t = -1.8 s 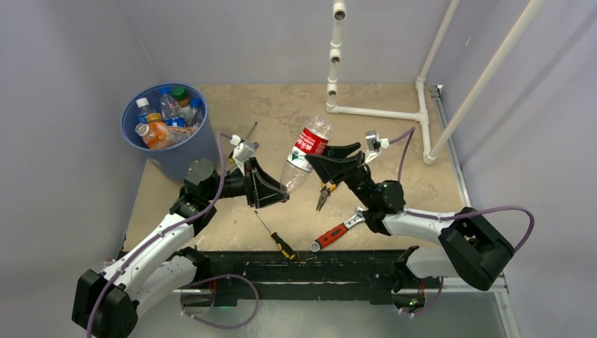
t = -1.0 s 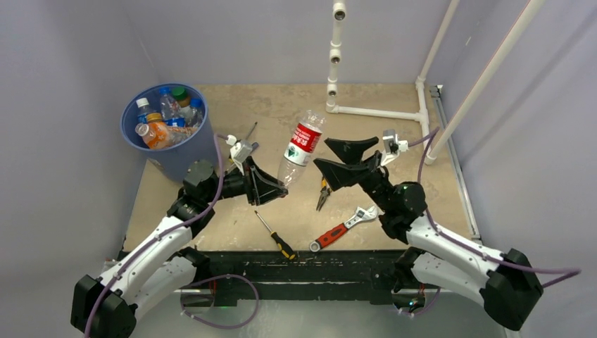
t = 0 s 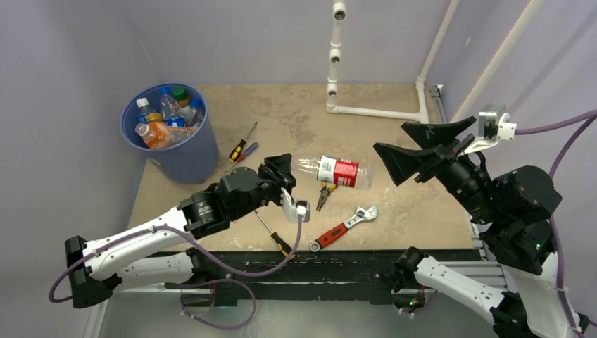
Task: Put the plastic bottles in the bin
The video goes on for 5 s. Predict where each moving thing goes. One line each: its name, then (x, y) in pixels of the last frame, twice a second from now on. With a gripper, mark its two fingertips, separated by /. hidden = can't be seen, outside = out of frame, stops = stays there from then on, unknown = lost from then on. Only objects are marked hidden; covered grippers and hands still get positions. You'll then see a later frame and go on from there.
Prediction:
clear plastic bottle with red label and red cap: (334, 170) (329, 182) (323, 194) (323, 200) (325, 200) (341, 184) (349, 175) (349, 172) (341, 173) (338, 174) (274, 152)
robot's left gripper: (292, 156)/(291, 165) (304, 170)/(299, 174) (294, 174)/(289, 178) (294, 175)/(289, 179) (293, 176)/(288, 180) (292, 140)/(299, 168) (286, 127)/(317, 150) (319, 123)/(342, 140) (329, 126)/(349, 145) (338, 129)/(353, 143) (339, 131)/(347, 137)
robot's right gripper: (374, 140)/(400, 121) (331, 173)/(353, 154) (322, 203)/(337, 180) (312, 212)/(324, 192) (312, 212)/(319, 198) (332, 191)/(342, 177) (340, 180)/(351, 168) (334, 178)/(343, 166) (326, 178)/(335, 167) (324, 178)/(333, 167) (319, 183)/(334, 164)

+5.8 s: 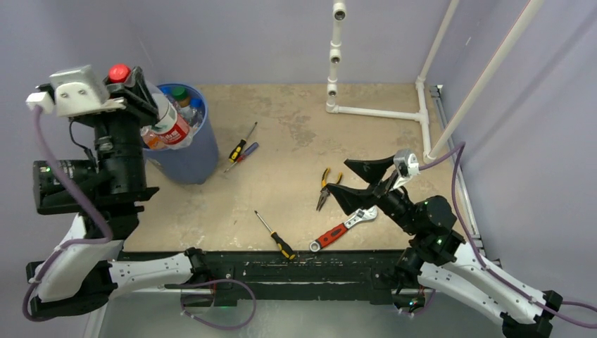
clear plastic bottle with red label and red cap: (160, 112) hidden hidden hidden (173, 106) (171, 107) (170, 109) (168, 110) (165, 112) (162, 118) (160, 121)
robot's left gripper: (122, 67)/(139, 64) (171, 3)/(189, 4) (158, 22)/(171, 20) (137, 68)/(147, 62) (133, 73)/(142, 67) (136, 85)/(144, 78) (134, 97)/(151, 82) (130, 98)/(152, 79) (122, 79)/(150, 55) (159, 88)/(187, 75) (157, 110)/(186, 95)
robot's right gripper: (327, 183)/(344, 161) (322, 187)/(337, 162) (330, 189)/(345, 163) (326, 190)/(340, 165) (326, 190)/(341, 165) (326, 190)/(341, 165) (326, 190)/(341, 165) (326, 190)/(341, 165) (325, 189)/(339, 165) (319, 189)/(334, 165) (315, 189)/(331, 166)

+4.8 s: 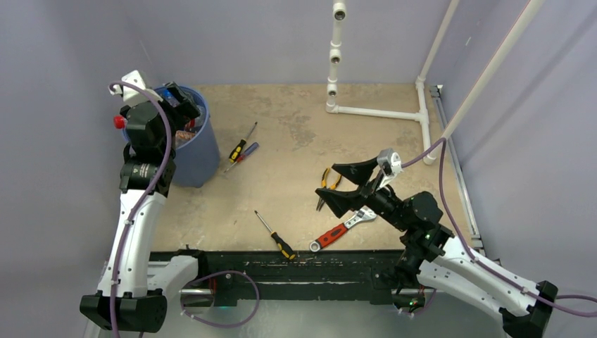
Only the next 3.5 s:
robot's left gripper: (160, 110)/(188, 95) (157, 110)/(186, 95) (160, 103)/(188, 88) (176, 106)/(203, 93) (176, 106)/(203, 93) (178, 105)/(205, 91) (181, 80)/(212, 69) (245, 101)/(277, 103)
robot's right gripper: (316, 188)/(331, 166) (317, 189)/(332, 166) (319, 189)/(334, 166) (319, 188)/(334, 166) (320, 189)/(336, 167) (321, 189)/(337, 167) (323, 181)/(341, 161) (335, 151)/(360, 148)

